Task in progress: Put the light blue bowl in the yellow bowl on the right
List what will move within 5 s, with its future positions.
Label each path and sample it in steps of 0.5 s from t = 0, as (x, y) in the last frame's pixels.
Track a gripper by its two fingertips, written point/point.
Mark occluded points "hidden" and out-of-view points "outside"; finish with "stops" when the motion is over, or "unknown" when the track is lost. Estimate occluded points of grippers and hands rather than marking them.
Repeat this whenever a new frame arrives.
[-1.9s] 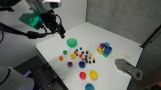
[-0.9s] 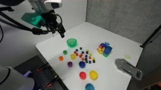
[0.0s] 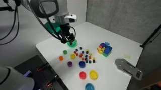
gripper: (71, 45)/(64, 40) (78, 52)/(72, 46) (80, 53)/(74, 48) (82, 59)/(77, 52) (87, 66)/(82, 59) (91, 75)/(86, 67) (93, 83)/(88, 74) (92, 88)/(88, 78) outside/(87, 81) (89, 88)/(86, 82) (87, 84)/(87, 83)

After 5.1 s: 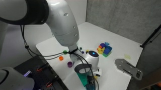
light blue bowl: (91, 87) (93, 83) (93, 78) (94, 73) (94, 71) (94, 73) (94, 73) stops
gripper: (88, 84)/(87, 83) (90, 80)/(90, 79) (92, 71)/(91, 70) (91, 67)/(91, 66) (92, 68)/(91, 67) (92, 70)/(91, 68) (95, 71)/(90, 66) (95, 71)/(90, 65) (92, 71)/(90, 67) (91, 70)/(91, 70) (92, 70)/(92, 69)

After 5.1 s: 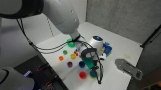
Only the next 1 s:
gripper: (92, 70)/(91, 68) (92, 65)/(88, 60) (87, 56)/(80, 49)

